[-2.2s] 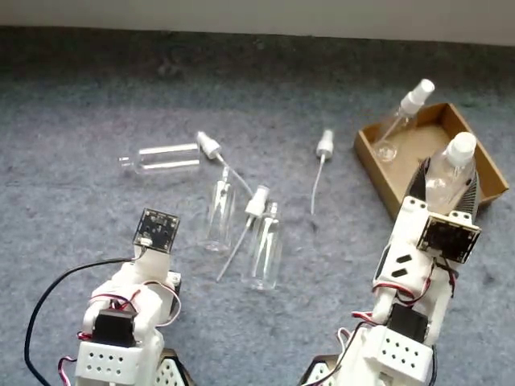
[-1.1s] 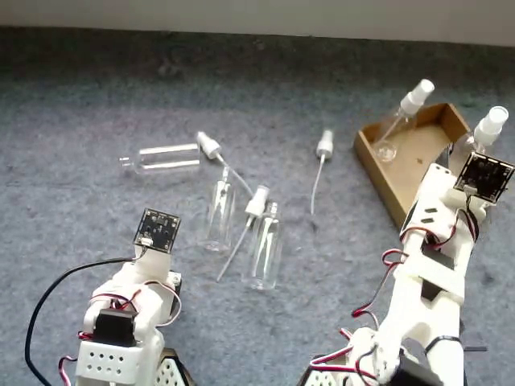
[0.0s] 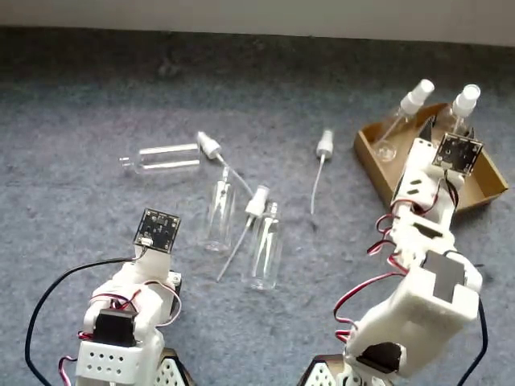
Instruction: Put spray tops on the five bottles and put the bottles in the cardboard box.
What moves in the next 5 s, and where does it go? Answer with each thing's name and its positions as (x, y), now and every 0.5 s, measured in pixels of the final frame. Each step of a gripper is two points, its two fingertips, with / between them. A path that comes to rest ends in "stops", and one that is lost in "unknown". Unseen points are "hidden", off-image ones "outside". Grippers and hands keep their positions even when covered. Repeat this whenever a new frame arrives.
right gripper: (434, 116)/(472, 128) (435, 108)/(471, 120) (432, 108)/(468, 120) (433, 107)/(469, 119) (433, 107)/(470, 118) (435, 109)/(473, 119) (427, 110)/(472, 124) (426, 113)/(475, 129) (426, 119)/(475, 134) (429, 118)/(480, 132) (439, 120)/(491, 133)

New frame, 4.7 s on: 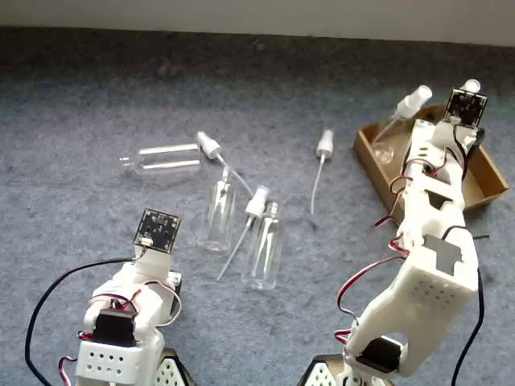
right gripper: (430, 115)/(483, 129) (444, 122)/(497, 136) (452, 124)/(508, 140) (458, 130)/(513, 153) (441, 154)/(501, 173) (396, 171)/(458, 184) (344, 193)/(405, 194) (299, 211)/(356, 202) (276, 218)/(327, 210) (263, 234)/(310, 227) (253, 257)/(297, 250)

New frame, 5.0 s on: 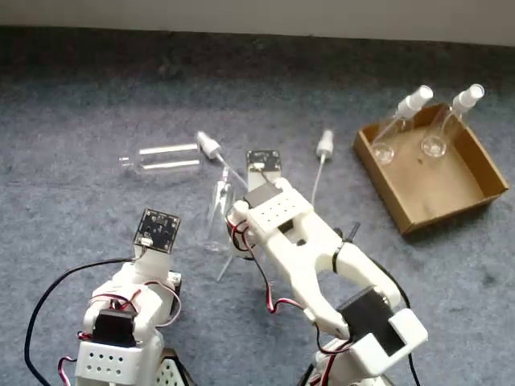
clear plastic bottle: (274, 246) hidden hidden hidden hidden hidden hidden (313, 249) (312, 249) (311, 249) hidden
right gripper: (253, 257)/(297, 250) (275, 250)/(318, 244) (288, 251)/(329, 243) (295, 259)/(333, 246) (301, 265)/(336, 248) (301, 265)/(336, 248) (306, 273)/(336, 251) (310, 281)/(337, 255) (306, 269)/(333, 245) (287, 250)/(319, 229) (273, 254)/(310, 234)

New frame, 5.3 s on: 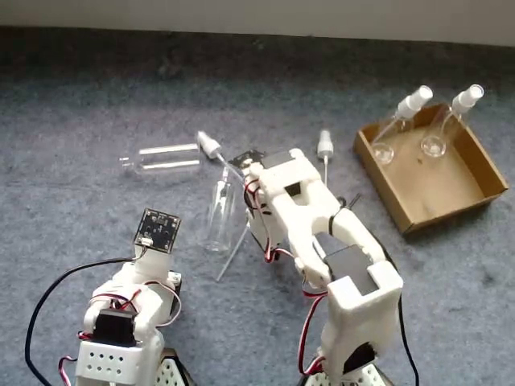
clear plastic bottle: (311, 249) (304, 248) hidden hidden (351, 232) hidden (362, 211) (367, 205) stops
left gripper: (153, 272)/(161, 273) (153, 272)/(161, 273) (153, 272)/(161, 273) (153, 272)/(161, 273) (153, 272)/(161, 273) (153, 272)/(161, 273) (150, 266)/(158, 267) (142, 250)/(152, 252) (143, 235)/(154, 238) (165, 222)/(176, 226) (198, 209)/(209, 214)
right gripper: (272, 257)/(311, 236) (287, 257)/(327, 236) (290, 243)/(325, 226) (308, 228)/(342, 216) (330, 216)/(370, 209) (333, 210)/(377, 207) (340, 201)/(383, 201) (343, 192)/(386, 192) stops

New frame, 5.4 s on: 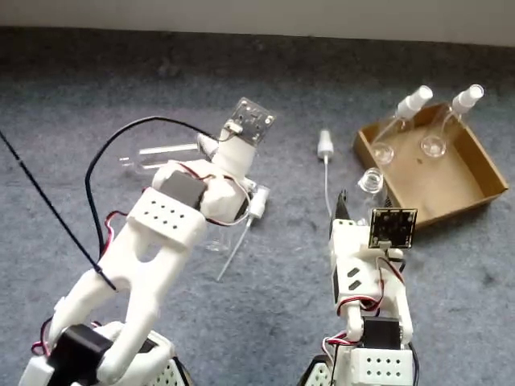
clear plastic bottle: (369, 203) (369, 203) (369, 203) (369, 203) (369, 203) (369, 203) (369, 203) (369, 203) (344, 201) (320, 204) (302, 207)
white spray top with tube: (247, 225) (247, 225) (247, 225) (247, 225) (245, 225) (252, 221) (266, 203) (267, 176) (274, 126) (278, 103) (284, 93)
left gripper: (224, 199)/(235, 205) (243, 195)/(259, 205) (244, 203)/(266, 215) (241, 211)/(262, 224) (242, 207)/(261, 218) (252, 204)/(270, 214) (272, 184)/(290, 195) (283, 137)/(303, 148) (281, 83)/(310, 94) (276, 59)/(310, 69) (274, 49)/(312, 59)
right gripper: (344, 188)/(387, 189) (344, 188)/(387, 189) (344, 188)/(387, 189) (344, 188)/(387, 189) (344, 188)/(387, 189) (344, 188)/(387, 189) (344, 188)/(387, 189) (344, 188)/(387, 189) (322, 191)/(365, 191) (298, 196)/(341, 192) (279, 201)/(322, 192)

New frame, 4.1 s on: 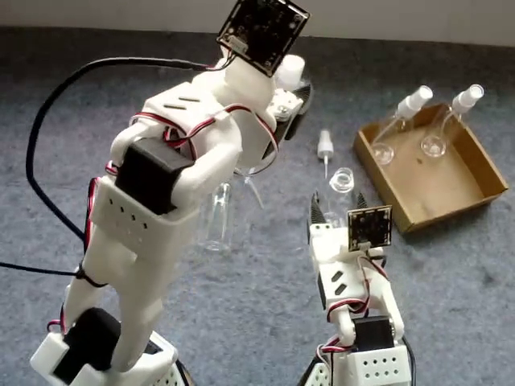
clear plastic bottle: (338, 201) (315, 205) (302, 207) (302, 207) (301, 208) (301, 210) (300, 211) (301, 210) (303, 209) stops
white spray top with tube: (275, 115) (279, 100) (287, 95) (303, 106) (303, 119) (300, 132) (297, 143) (297, 141) (297, 140) (289, 134) (290, 139)
left gripper: (280, 72)/(311, 83) (275, 55)/(310, 66) (276, 53)/(315, 63) (287, 71)/(327, 80) (286, 83)/(325, 92) (281, 93)/(319, 102) (277, 101)/(315, 109) (278, 98)/(315, 107) (279, 98)/(317, 108) (270, 92)/(306, 102) (272, 98)/(308, 108)
right gripper: (316, 191)/(360, 191) (293, 197)/(336, 192) (279, 201)/(322, 192) (279, 201)/(322, 192) (279, 202)/(320, 191) (279, 203)/(319, 190) (278, 203)/(317, 189) (279, 202)/(318, 189) (281, 201)/(320, 189) stops

